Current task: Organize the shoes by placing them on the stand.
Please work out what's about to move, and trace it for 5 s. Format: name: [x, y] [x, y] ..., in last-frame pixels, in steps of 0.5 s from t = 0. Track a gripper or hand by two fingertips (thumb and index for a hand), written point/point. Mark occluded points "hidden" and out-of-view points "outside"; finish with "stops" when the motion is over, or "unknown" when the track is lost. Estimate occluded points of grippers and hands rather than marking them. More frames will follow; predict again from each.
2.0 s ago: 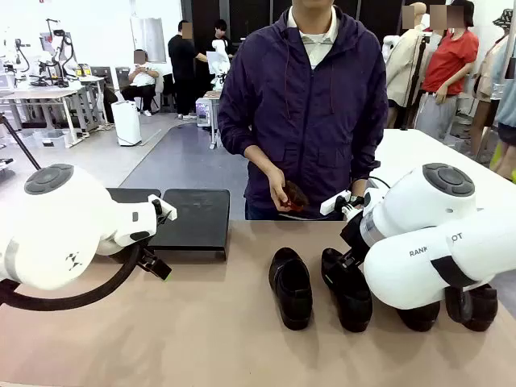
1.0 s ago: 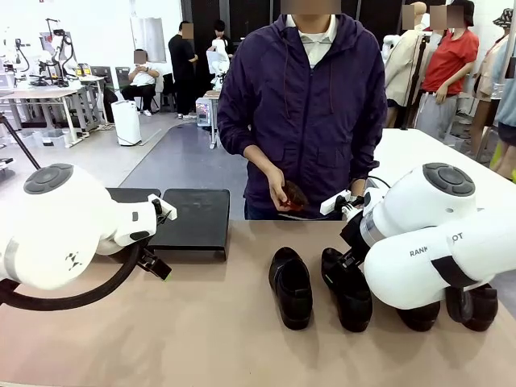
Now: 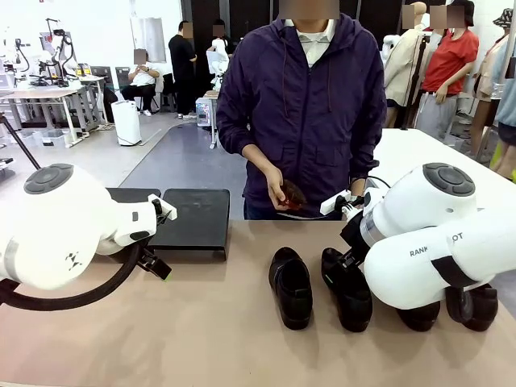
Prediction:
black leather shoe: [291, 288] [291, 288] [291, 288] [291, 288] [291, 288] [291, 288] [292, 277] [295, 251] [304, 182] [303, 170] [303, 167]
reddish-brown shoe brush: [292, 195] [292, 195] [294, 196] [297, 197] [294, 194] [275, 194] [264, 196] [262, 199] [267, 197] [265, 193] [263, 184]
hand on the left: [283, 199]/[287, 209] [283, 199]/[287, 209] [286, 200]/[289, 210] [289, 202]/[292, 210] [285, 198]/[289, 206] [266, 197]/[270, 207] [255, 200]/[258, 209] [253, 203]/[257, 212] [258, 201]/[261, 210] [257, 197]/[261, 206] [255, 187]/[262, 196]
hand on the right: [347, 219]/[351, 230] [345, 219]/[349, 230] [344, 221]/[349, 231] [343, 223]/[348, 231] [339, 219]/[345, 228] [312, 227]/[316, 241] [307, 256]/[317, 283] [310, 242]/[317, 271] [315, 168]/[320, 200] [313, 156]/[319, 186] [313, 153]/[318, 182]
robot's left gripper: [166, 277]/[141, 260] [176, 237]/[152, 226] [92, 184]/[73, 177] [27, 198]/[6, 198] [32, 199]/[11, 199] stops
robot's right gripper: [355, 259]/[330, 277] [353, 256]/[331, 271] [469, 213]/[450, 220] outside outside outside outside outside outside/[490, 214] outside [460, 240]/[427, 246]

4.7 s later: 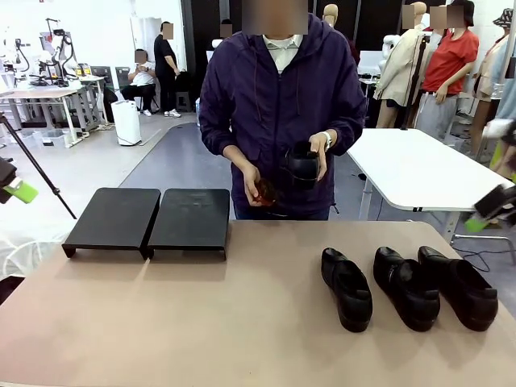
black leather shoe: [406, 289] [406, 289] [406, 289] [406, 289] [406, 289] [406, 289] [406, 289] [406, 289] [408, 289] [426, 267] [443, 245]
black leather shoe: [302, 165] [303, 168] [303, 171] [305, 172] [308, 173] [310, 173] [311, 173] [309, 171] [302, 170] [301, 168] [300, 165]
reddish-brown shoe brush: [264, 192] [262, 178] [260, 164] [275, 154] [296, 148] [297, 148] [296, 148] [295, 148] [283, 135] [272, 154] [262, 173]
hand on the left: [256, 196]/[261, 205] [255, 181]/[262, 190] [253, 167]/[263, 175] [267, 157]/[282, 158] [287, 152]/[307, 144] [289, 152]/[308, 144] [289, 151]/[308, 143] [287, 152]/[306, 143] [282, 127]/[284, 140] [267, 152]/[270, 163] [252, 177]/[257, 186]
hand on the right: [313, 151]/[318, 180] [313, 154]/[318, 184] [314, 157]/[318, 188] [318, 158]/[321, 190] [323, 159]/[325, 191] [325, 160]/[327, 192] [327, 159]/[329, 191] [324, 157]/[326, 189] [318, 155]/[320, 186] [316, 152]/[318, 184] [314, 150]/[315, 181]
robot's right gripper: [512, 223]/[475, 225] [452, 244]/[419, 250] [448, 251]/[415, 253] [431, 264]/[399, 262] [436, 262]/[403, 258] [448, 273]/[412, 271] [447, 283]/[410, 281] [438, 289]/[415, 288] [427, 289]/[423, 289] [425, 287]/[423, 286] [468, 243]/[466, 243]

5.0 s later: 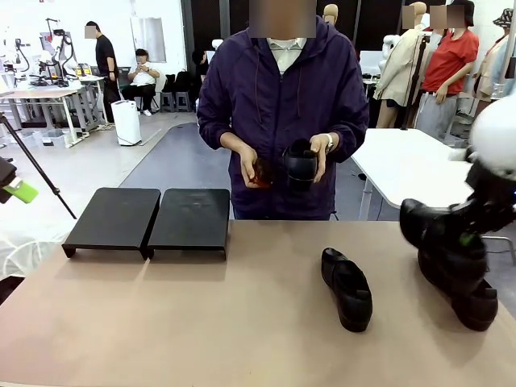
black leather shoe: [443, 245] [443, 246] [426, 248] [441, 254] [514, 262] [512, 263] [509, 264] [481, 262] [360, 262] [271, 268] [243, 286]
black leather shoe: [300, 165] [296, 170] [291, 188] [288, 234] [292, 263] [292, 286] [293, 291] stops
reddish-brown shoe brush: [262, 173] [260, 174] [257, 175] [256, 178] [257, 180] [257, 178] [260, 177] [267, 177] stops
hand on the left: [252, 177]/[257, 186] [250, 177]/[255, 187] [247, 178]/[251, 188] [246, 181]/[249, 190] [247, 182]/[249, 192] [245, 182]/[248, 191] [248, 180]/[251, 190] [257, 180]/[261, 189] [263, 180]/[268, 189] [262, 180]/[268, 189] [259, 180]/[263, 190]
hand on the right: [314, 150]/[315, 181] [310, 155]/[312, 187] [306, 174]/[308, 206] [306, 222]/[310, 256] [310, 257]/[316, 291] [308, 282]/[315, 314] [308, 225]/[313, 255] [321, 217]/[325, 234] outside outside outside
robot's right gripper: [468, 243]/[466, 243] [490, 250]/[488, 250] [451, 246]/[449, 246] [448, 258]/[446, 258] outside outside outside outside [376, 263]/[374, 263] [261, 276]/[259, 276] [266, 285]/[264, 285]

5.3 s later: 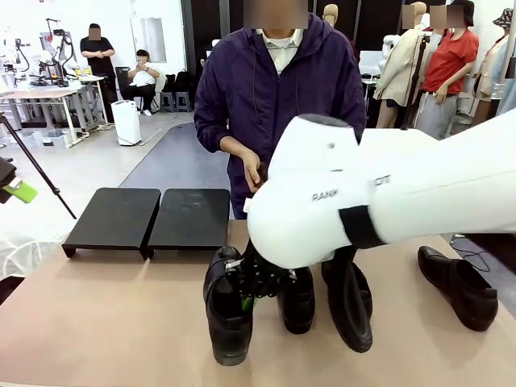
black leather shoe: [228, 306] [224, 316] [225, 326] [227, 330] stops
reddish-brown shoe brush: [266, 177] [273, 178] [279, 177] [282, 176] [283, 176] [284, 175] [284, 175] [283, 175] [282, 175] [280, 176] [277, 179]
hand on the left: [258, 181]/[260, 191] [264, 181]/[269, 191] [270, 180]/[277, 190] [273, 179]/[280, 189] [274, 179]/[282, 189] [275, 179]/[282, 189] [275, 179]/[283, 189] [274, 178]/[282, 188] [273, 179]/[280, 188] [271, 179]/[276, 189] [267, 183]/[271, 192]
hand on the right: outside outside outside outside outside outside [330, 226]/[334, 235] [329, 225]/[334, 235] [324, 219]/[328, 229] [313, 204]/[312, 213] [325, 226]/[327, 241]
robot's left gripper: [31, 198]/[10, 198] [31, 198]/[10, 198] [31, 198]/[10, 198] [31, 198]/[10, 198] [31, 198]/[10, 198] [31, 198]/[10, 198] [31, 198]/[10, 198] [31, 198]/[10, 198] [31, 198]/[10, 198] [50, 202]/[28, 201] [166, 273]/[125, 271]
robot's right gripper: [248, 307]/[246, 306] [236, 318]/[234, 318] [237, 325]/[231, 324] [246, 321]/[219, 315] [289, 292]/[238, 287] [489, 271]/[444, 253] outside/[497, 233] outside/[490, 239] stops

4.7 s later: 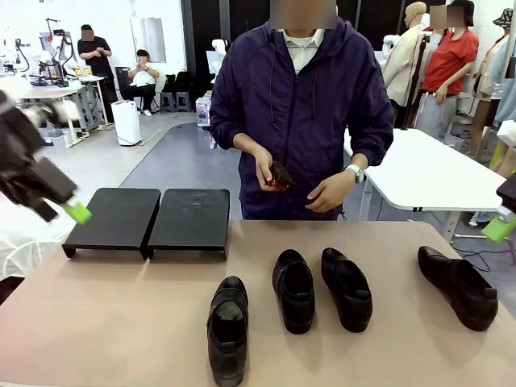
black leather shoe: [228, 331] [228, 331] [228, 331] [228, 331] [228, 331] [228, 331] [228, 331] [228, 331] [223, 315] [204, 247] [194, 251]
black leather shoe: [347, 289] [347, 289] [347, 289] [345, 281] [336, 250] [322, 164] [314, 155] [312, 152] [315, 155] [317, 159] [325, 159]
reddish-brown shoe brush: [280, 177] [275, 181] [271, 186] [271, 185] [271, 182] [274, 178] [273, 177] [270, 177] [270, 176] [272, 172] [290, 142]
hand on the left: [270, 180]/[274, 189] [265, 185]/[269, 194] [260, 189]/[264, 199] [261, 188]/[264, 198] [262, 185]/[265, 195] [264, 181]/[269, 191] [264, 180]/[269, 190] [261, 180]/[267, 190] [261, 180]/[267, 189] [262, 175]/[270, 185] [287, 138]/[291, 149]
hand on the right: [309, 198]/[306, 207] [336, 244]/[340, 264] [364, 291]/[374, 320] [362, 283]/[372, 313] [356, 249]/[364, 280] [334, 150]/[336, 182] [325, 141]/[327, 172] [323, 138]/[326, 169] [326, 141]/[329, 172] [327, 146]/[331, 176] [336, 146]/[339, 176]
robot's left gripper: [88, 223]/[61, 222] [228, 286]/[182, 285] [230, 285]/[184, 285] [224, 291]/[175, 303] [225, 317]/[178, 323] [231, 333]/[186, 338] [225, 339]/[193, 342] [213, 342]/[204, 342] [212, 328]/[211, 328] [181, 257]/[179, 257] [169, 258]/[168, 258]

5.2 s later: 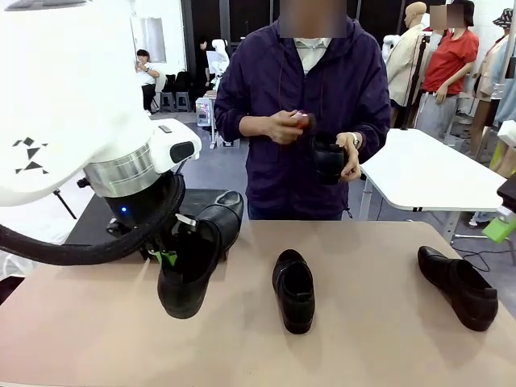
black leather shoe: [199, 254] [174, 207] [161, 187] [161, 190] [166, 196] [171, 202] [176, 208] [176, 209] stops
reddish-brown shoe brush: [300, 126] [304, 129] [303, 132] [306, 132] [308, 130] [310, 127] [309, 130] [311, 128] [314, 127] [314, 127] [310, 129]
hand on the left: [301, 119]/[302, 131] [298, 129]/[315, 125] [295, 133]/[315, 127] [298, 134]/[318, 128] [300, 132]/[321, 125] [302, 129]/[322, 122] [303, 132]/[321, 125] [304, 131]/[324, 124] [306, 130]/[326, 123] [305, 129]/[326, 122] [304, 131]/[322, 124]
hand on the right: [339, 144]/[342, 175] [337, 140]/[339, 170] [336, 142]/[339, 173] [340, 143]/[343, 174] [340, 139]/[343, 171] [339, 135]/[342, 168] stops
robot's left gripper: [170, 259]/[168, 259] [147, 215]/[146, 215] [142, 198]/[141, 198] [144, 202]/[143, 202] [148, 208]/[146, 208] [157, 213]/[156, 214] [166, 215]/[158, 216] [171, 208]/[149, 212] [183, 197]/[152, 203] [93, 222]/[57, 227] [16, 215]/outside

